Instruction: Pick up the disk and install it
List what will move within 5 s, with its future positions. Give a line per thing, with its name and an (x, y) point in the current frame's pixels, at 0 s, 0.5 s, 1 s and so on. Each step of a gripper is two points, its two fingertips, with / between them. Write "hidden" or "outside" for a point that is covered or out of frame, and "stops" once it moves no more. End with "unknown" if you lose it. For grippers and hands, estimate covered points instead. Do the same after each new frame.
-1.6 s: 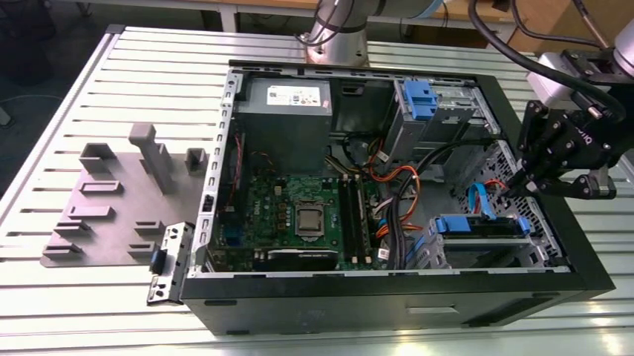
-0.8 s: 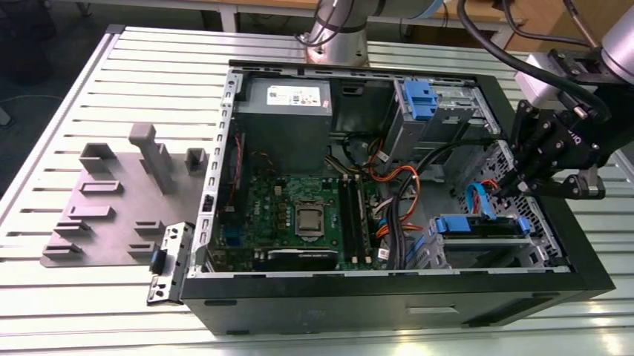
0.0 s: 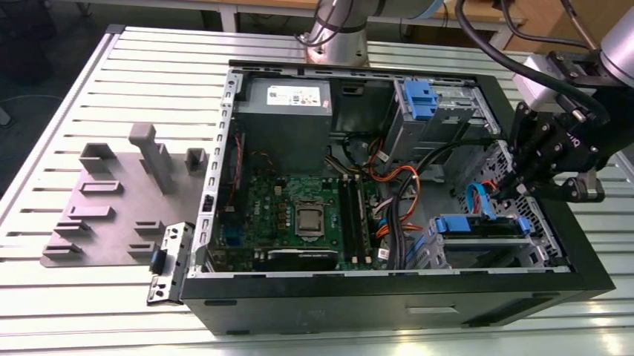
black SATA power connector: (496, 201) (499, 203) (501, 206) (502, 209) (503, 213) stops
gripper: (509, 191)/(511, 195) (511, 195)/(513, 200) (513, 201)/(516, 205) (516, 205)/(518, 210) (517, 209)/(520, 214) stops

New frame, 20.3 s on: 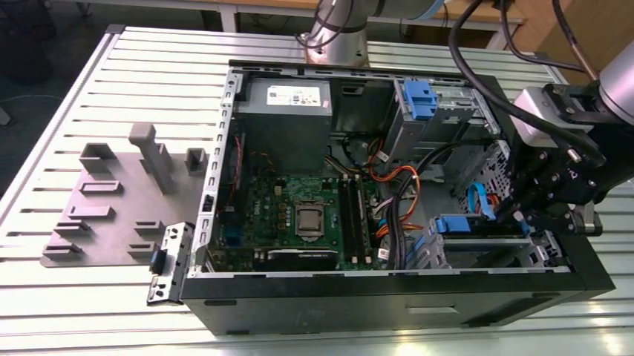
gripper: (506, 216)/(508, 221) (506, 216)/(508, 221) (505, 217)/(507, 222) (505, 218)/(507, 222) (504, 218)/(507, 223) (503, 216)/(507, 224) (504, 214)/(509, 225) (511, 207)/(516, 218) (516, 202)/(521, 213) stops

